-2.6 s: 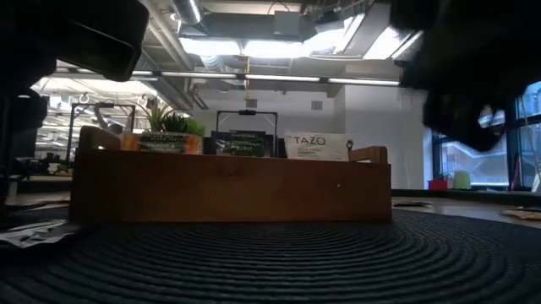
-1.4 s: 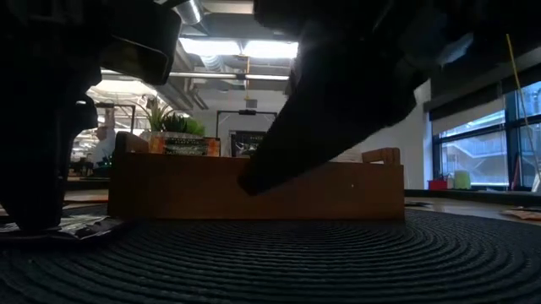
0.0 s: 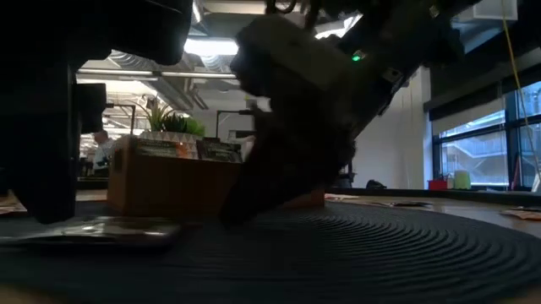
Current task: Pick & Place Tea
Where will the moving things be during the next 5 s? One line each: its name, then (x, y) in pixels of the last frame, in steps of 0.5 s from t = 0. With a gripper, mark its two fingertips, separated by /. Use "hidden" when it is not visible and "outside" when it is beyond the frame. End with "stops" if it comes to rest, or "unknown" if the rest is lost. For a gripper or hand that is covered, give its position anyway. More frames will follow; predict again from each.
wooden tea organizer: (215, 180) (232, 181) (250, 182) (309, 184) (318, 185) (318, 185) (319, 185) (322, 185) (321, 185) (315, 185) (311, 185)
round dark woven placemat: (254, 245) (258, 247) (262, 249) (262, 241) (276, 250) (276, 250) (276, 250) (277, 250) (277, 250) (274, 250) (272, 250)
purple tea packet: (89, 232) (80, 235) (72, 237) hidden (89, 225) (88, 226) (94, 227) (111, 229) (119, 227) (111, 224) (107, 221)
robot's left gripper: (42, 221)/(31, 212) (69, 221)/(74, 218) (61, 230)/(66, 232) (113, 231)/(119, 235) (113, 152)/(119, 147) (32, 210)/(31, 206) (30, 233)/(20, 236) (58, 230)/(46, 233) (75, 224)/(66, 226) (84, 219)/(73, 221) (42, 208)/(33, 209)
robot's right gripper: (215, 210)/(218, 211) (338, 196)/(338, 195) (413, 243)/(413, 242) (439, 242)/(438, 241) (385, 150)/(386, 154) (244, 27)/(247, 34) (211, 17)/(232, 64) (177, 110)/(211, 165) (179, 172)/(208, 211) (127, 73)/(148, 122) (163, 125)/(189, 147)

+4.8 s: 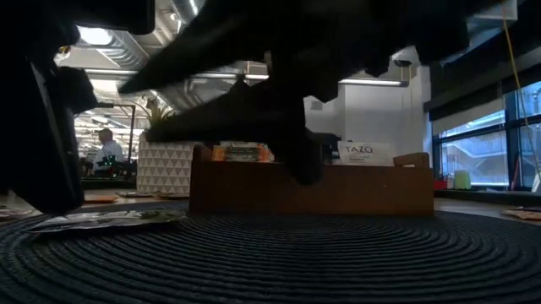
purple tea packet: (107, 221) (107, 221) (102, 217) (94, 210) (86, 210) (83, 216) (125, 167) (167, 117) (229, 99) (318, 130) (317, 142)
robot's left gripper: (63, 210)/(50, 208) (36, 206)/(36, 208) (52, 225)/(55, 225) (44, 246)/(46, 245) (39, 250)/(41, 250) (39, 251)/(41, 251) (45, 248)/(48, 247) (60, 148)/(59, 140) (164, 17)/(164, 4) (192, 43)/(193, 36) (194, 44)/(195, 38)
robot's right gripper: (112, 74)/(137, 118) (188, 137)/(212, 152) (176, 211)/(206, 224) (138, 197)/(173, 217) (121, 187)/(164, 215) (102, 147)/(145, 182) (114, 157)/(132, 172) (134, 115)/(135, 117) (304, 69)/(304, 69) (331, 109)/(331, 109) (321, 120)/(320, 121)

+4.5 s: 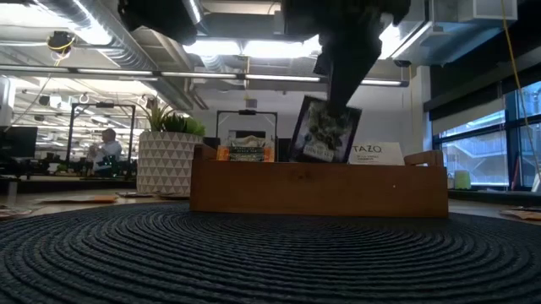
purple tea packet: (325, 133) (317, 142) (315, 143) (314, 143) (313, 149) (312, 156) (312, 158) (312, 158) (312, 158) (313, 158) (316, 147)
robot's right gripper: (331, 111)/(330, 112) (320, 122)/(320, 122) (320, 123)/(319, 123) (318, 122)/(318, 123) (314, 123)/(314, 123) (332, 93)/(332, 97) (337, 85)/(335, 92) (338, 118)/(337, 121) (335, 137)/(336, 139) (336, 142)/(337, 144) (339, 134)/(339, 134)

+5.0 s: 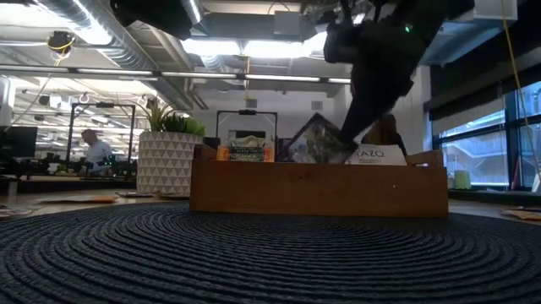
purple tea packet: (316, 149) (315, 128) (314, 141) (313, 155) (312, 167) stops
robot's left gripper: (189, 37)/(189, 30) (189, 37)/(189, 30) (188, 37)/(188, 30) (186, 38)/(186, 31) (71, 82)/(67, 77) outside outside outside outside outside outside
robot's right gripper: (339, 138)/(340, 138) (337, 94)/(337, 94) (328, 119)/(328, 119) (323, 120)/(323, 120) (252, 72)/(254, 75) outside outside outside outside outside/(34, 171) (29, 178)/(77, 207)

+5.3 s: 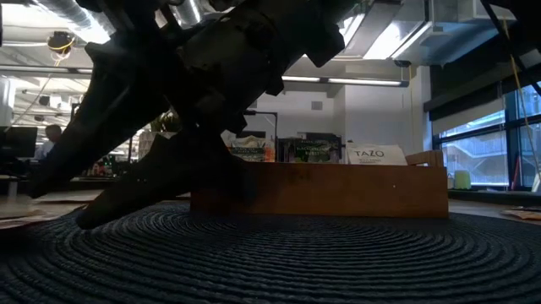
orange tea packet: (15, 220) (12, 220) (28, 172) (199, 94) (247, 127) (249, 168) (246, 176) stops
orange tea packet: (78, 199) (78, 199) (78, 199) (78, 199) (78, 199) (78, 199) (78, 199) (78, 199) (78, 199) (84, 200) (90, 201)
robot's left gripper: outside outside outside outside outside outside outside (49, 100)/(56, 98) (65, 166)/(74, 167) (74, 202)/(85, 201) outside
robot's right gripper: (15, 171)/(67, 206) (31, 183)/(52, 197) (48, 150)/(50, 151) (239, 36)/(239, 36) (271, 103)/(271, 103) (263, 139)/(263, 140) (253, 141)/(257, 144) (252, 87)/(257, 92) (248, 60)/(253, 68) stops

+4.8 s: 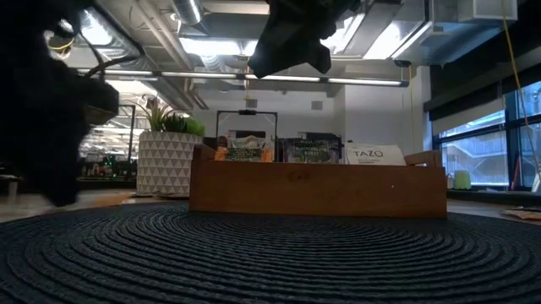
robot's left gripper: (50, 216)/(59, 214) outside outside outside outside outside outside outside outside outside outside
robot's right gripper: (248, 60)/(254, 68) (240, 42)/(245, 53) (206, 16)/(212, 32) (203, 9)/(210, 26) (203, 10)/(210, 26) (205, 14)/(211, 29) (205, 31)/(211, 45) (200, 39)/(208, 54) (191, 15)/(199, 35) (141, 12)/(150, 40) outside/(50, 80)

